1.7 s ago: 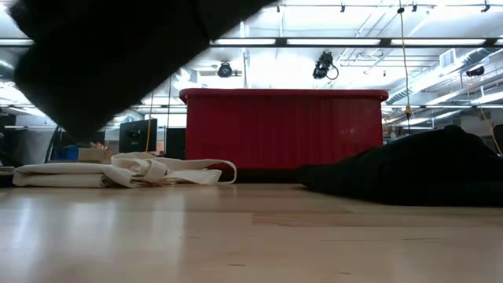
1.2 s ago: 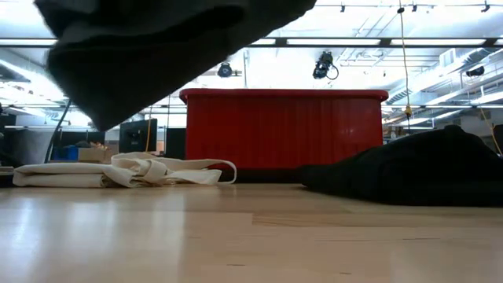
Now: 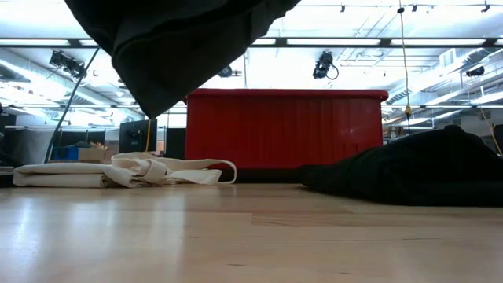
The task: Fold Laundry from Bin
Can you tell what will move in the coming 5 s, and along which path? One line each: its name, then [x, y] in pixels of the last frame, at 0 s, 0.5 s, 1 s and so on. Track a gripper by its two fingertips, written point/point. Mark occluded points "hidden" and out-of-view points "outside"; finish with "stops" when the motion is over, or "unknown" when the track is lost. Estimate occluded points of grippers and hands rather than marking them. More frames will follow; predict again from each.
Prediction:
dark gray trousers: [173, 4] [160, 2] [148, 0] [171, 27] [202, 60] [251, 75] [330, 90] [385, 102] [401, 59] [417, 16] [472, 20]

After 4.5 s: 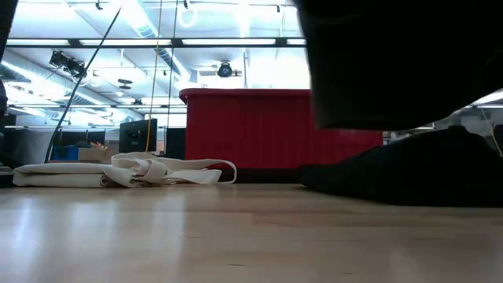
dark gray trousers: [417, 16] [472, 20] [393, 12] [318, 55] [251, 93] [248, 96] [246, 95] [244, 94] [216, 98] [216, 122] [216, 143]
robot's left gripper: outside outside outside outside [251, 1]/[251, 1] [234, 11]/[234, 10] [207, 0]/outside outside outside outside outside
robot's right gripper: outside outside outside outside outside outside outside outside outside [254, 39]/[254, 43] [253, 103]/[254, 107]

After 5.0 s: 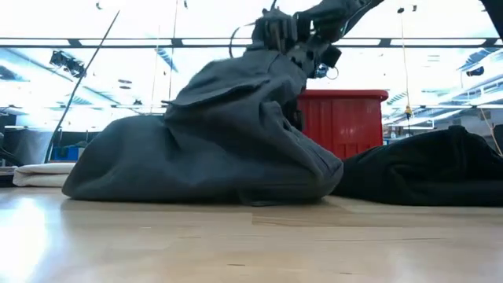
dark gray trousers: [216, 143] [218, 152] [220, 159] [220, 159] [220, 160] [221, 158] [223, 151] [225, 162] stops
robot's left gripper: outside outside outside [167, 16]/[171, 2] outside outside outside outside [200, 32]/[205, 19] [225, 127]/[232, 138] [211, 170]/[210, 190]
robot's right gripper: [253, 103]/[254, 107] [257, 120]/[260, 130] [275, 105]/[287, 123] [296, 58]/[298, 79] [304, 124]/[303, 130] [297, 132]/[296, 137] [271, 93]/[271, 94] [276, 139]/[276, 140] [283, 89]/[290, 96] [328, 44]/[334, 58] [349, 27]/[352, 48]

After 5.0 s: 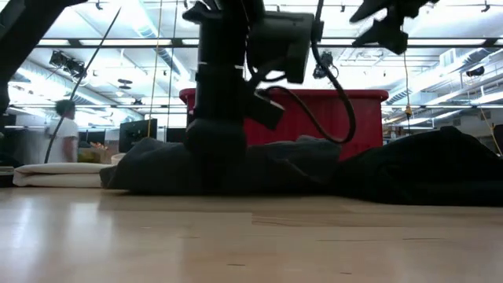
dark gray trousers: [225, 166] [224, 142] [222, 122] [218, 121] [223, 118] [270, 112] [339, 91] [367, 95] [405, 99] [408, 106] [411, 112]
robot's left gripper: [211, 170]/[210, 190] [210, 143]/[210, 143] [210, 98]/[210, 98] [216, 95]/[216, 95] [228, 85]/[229, 84] [267, 72]/[269, 70] [316, 42]/[317, 40] [340, 63]/[342, 60] [375, 83]/[377, 81] [388, 80]/[390, 78] [391, 82]/[402, 70]
robot's right gripper: [349, 27]/[352, 48] [351, 8]/[350, 35] outside/[333, 5] [270, 51]/[271, 85] [255, 140]/[267, 153] [256, 113]/[264, 126] [304, 79]/[310, 94] [339, 96]/[350, 111] [412, 98]/[426, 111] [460, 134]/[472, 136] [449, 137]/[461, 141]

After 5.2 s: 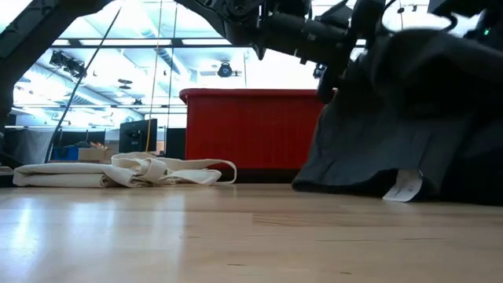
dark gray trousers: [413, 114] [422, 105] [431, 96] [433, 94] [425, 104] [417, 114] [424, 108] [432, 110] [435, 109] [440, 106] [442, 107]
robot's left gripper: [392, 75]/[412, 50] [395, 67]/[416, 27] [394, 57]/[411, 15] [397, 54]/[415, 11] outside [399, 86]/[428, 49] [409, 73]/[437, 32] [389, 77]/[417, 35] [332, 108]/[354, 89] [377, 112]/[408, 82] [411, 120]/[451, 79]
robot's right gripper: [453, 126]/[465, 131] [460, 92]/[473, 98] [458, 79]/[471, 87] [440, 110]/[452, 119] [354, 49]/[357, 68] [396, 139]/[407, 149] [419, 132]/[430, 144] [471, 154]/[485, 162] [466, 141]/[477, 148] [478, 89]/[492, 102] [495, 92]/[499, 106]

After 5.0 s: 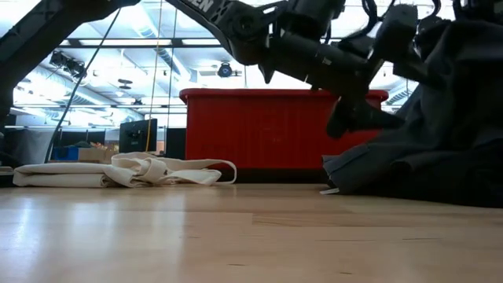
dark gray trousers: [442, 107] [444, 106] [442, 96] [443, 104] [444, 112] [444, 114] [435, 144] [433, 147] [435, 148] stops
black folded garment: [439, 175] [439, 175] [440, 175] [442, 179] stops
robot's left gripper: [411, 120]/[451, 79] [414, 115]/[454, 73] [425, 88]/[463, 41] [421, 58]/[456, 8] [458, 65]/outside [389, 87]/[427, 53] [368, 167]/[405, 156] [363, 132]/[392, 118] [354, 143]/[381, 133] [349, 88]/[375, 69] [289, 48]/[309, 38]
robot's right gripper: [495, 92]/[499, 106] [487, 59]/[493, 74] [435, 77]/[438, 94] [405, 59]/[405, 78] outside [487, 29]/[481, 49] outside outside/[492, 71] outside [455, 15]/[450, 33] outside

